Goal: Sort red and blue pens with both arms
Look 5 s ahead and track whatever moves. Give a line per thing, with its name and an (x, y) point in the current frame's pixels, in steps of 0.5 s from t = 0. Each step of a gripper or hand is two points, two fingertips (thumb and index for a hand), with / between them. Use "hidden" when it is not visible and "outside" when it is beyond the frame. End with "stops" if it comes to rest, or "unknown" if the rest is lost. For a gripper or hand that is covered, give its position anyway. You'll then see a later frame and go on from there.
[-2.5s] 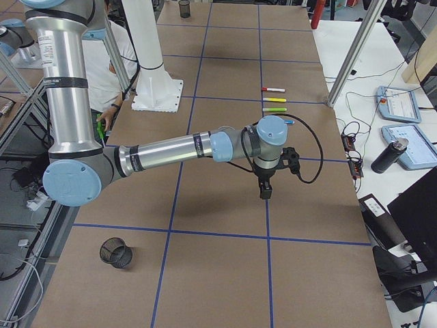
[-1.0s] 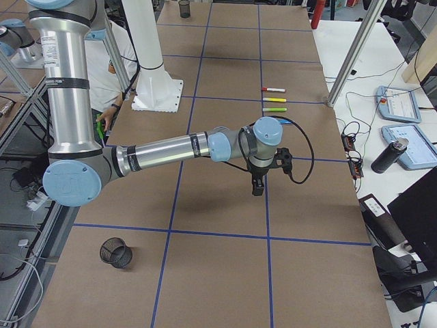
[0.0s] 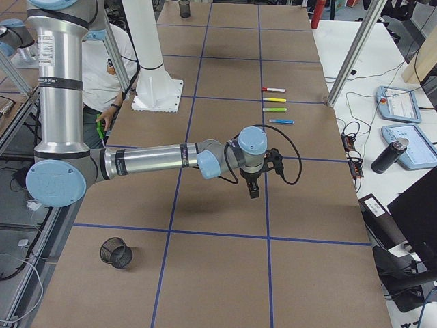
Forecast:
robot's left gripper: (251, 0)/(249, 5) (251, 0)/(249, 5) (251, 1)/(249, 6) (252, 7)/(250, 12) (258, 24)/(257, 29) (265, 44)/(264, 50) (273, 66)/(272, 73) (277, 77)/(276, 85) (278, 85)/(277, 91) (279, 87)/(278, 92) (279, 89)/(278, 93)
robot's right gripper: (247, 173)/(253, 194) (246, 167)/(252, 187) (251, 146)/(254, 165) (253, 130)/(254, 148) (253, 128)/(254, 145) (258, 118)/(259, 135) (264, 115)/(265, 131) (270, 115)/(271, 130) stops

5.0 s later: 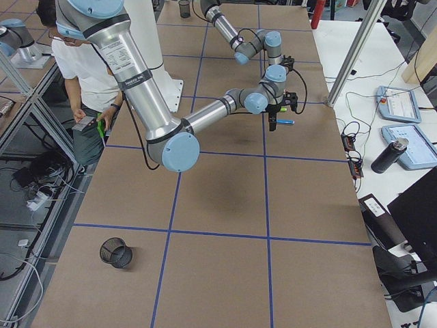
hand on the right: (97, 121)/(105, 131) (97, 121)/(105, 131) (97, 122)/(106, 132) (98, 122)/(106, 133) (98, 122)/(106, 132) (98, 122)/(106, 131) (97, 121)/(105, 130) (97, 120)/(102, 128) (96, 118)/(100, 125) (96, 117)/(98, 124) (96, 117)/(96, 124)
robot's left gripper: (279, 89)/(278, 93) (278, 90)/(277, 93) (278, 91)/(277, 93) (280, 88)/(280, 90) (276, 72)/(275, 73) (256, 42)/(255, 42) (242, 18)/(241, 19) outside outside outside outside
robot's right gripper: (271, 116)/(272, 130) (270, 118)/(271, 132) (272, 119)/(273, 134) (274, 118)/(275, 132) (278, 114)/(278, 128) (282, 114)/(283, 127) (285, 113)/(286, 126) stops

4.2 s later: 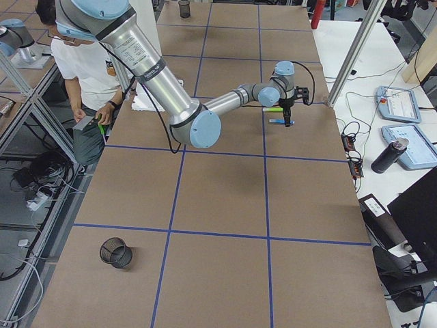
robot's left gripper: outside outside outside outside outside outside (193, 2)/(193, 3) (192, 3)/(192, 4) (191, 0)/(190, 5) outside/(192, 2) outside
robot's right gripper: (287, 114)/(288, 126) (287, 114)/(287, 126) (286, 114)/(287, 126) (286, 114)/(286, 126) (285, 113)/(285, 125) (284, 111)/(285, 124) (284, 109)/(284, 122) (284, 108)/(284, 121) stops

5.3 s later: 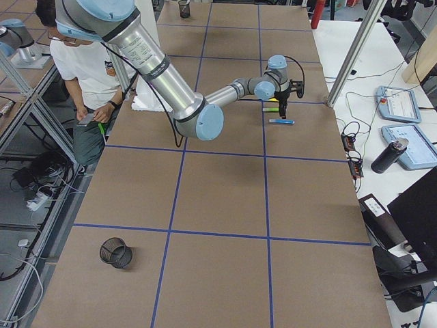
blue pen: (281, 122) (281, 122) (281, 122) (281, 122) (281, 122) (281, 122) (279, 127) (275, 136) (271, 145) (245, 174) (213, 209)
robot's left gripper: outside outside outside outside outside outside outside outside outside (279, 6)/(280, 10) (279, 9)/(280, 13)
robot's right gripper: (285, 106)/(284, 118) (290, 112)/(287, 123) (291, 115)/(289, 124) (290, 116)/(289, 125) (288, 118)/(288, 125) (287, 120)/(287, 126) (289, 121)/(288, 123) (294, 121)/(294, 124) (282, 141)/(282, 144) (256, 171)/(255, 175) (223, 208)/(222, 212)

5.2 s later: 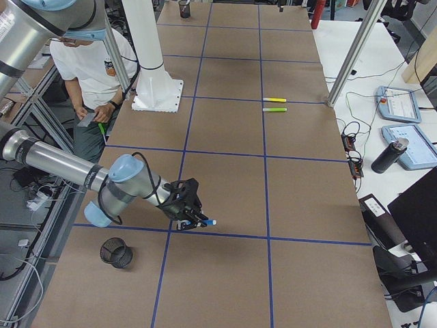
blue pen: (201, 221) (158, 235) (145, 235) (135, 234) (126, 233) (124, 234) (122, 235) (121, 237) (119, 241) (117, 245) (115, 249)
robot's right gripper: (208, 220)/(207, 225) (165, 235)/(163, 240) (145, 239)/(143, 244) (140, 234)/(138, 239) (137, 234)/(135, 238) (136, 234)/(134, 239) (134, 236)/(132, 240) (133, 238)/(131, 243) (132, 241)/(130, 245) (130, 244)/(128, 249) (129, 246)/(126, 251)

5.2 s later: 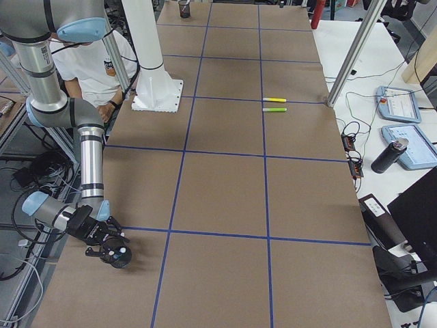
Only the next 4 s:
robot's left gripper: (279, 6)/(281, 10) (279, 6)/(281, 10) (279, 6)/(281, 10) (279, 6)/(281, 10) (279, 6)/(281, 10) (279, 6)/(280, 11) (280, 4)/(280, 10) (278, 4)/(277, 11) (272, 7)/(271, 13)
robot's right gripper: (130, 243)/(123, 254) (130, 236)/(116, 259) (134, 249)/(119, 277) (158, 254)/(149, 286) (219, 227)/(223, 257) (277, 193)/(285, 219) (290, 172)/(297, 194) (284, 172)/(290, 192) (278, 176)/(286, 196)

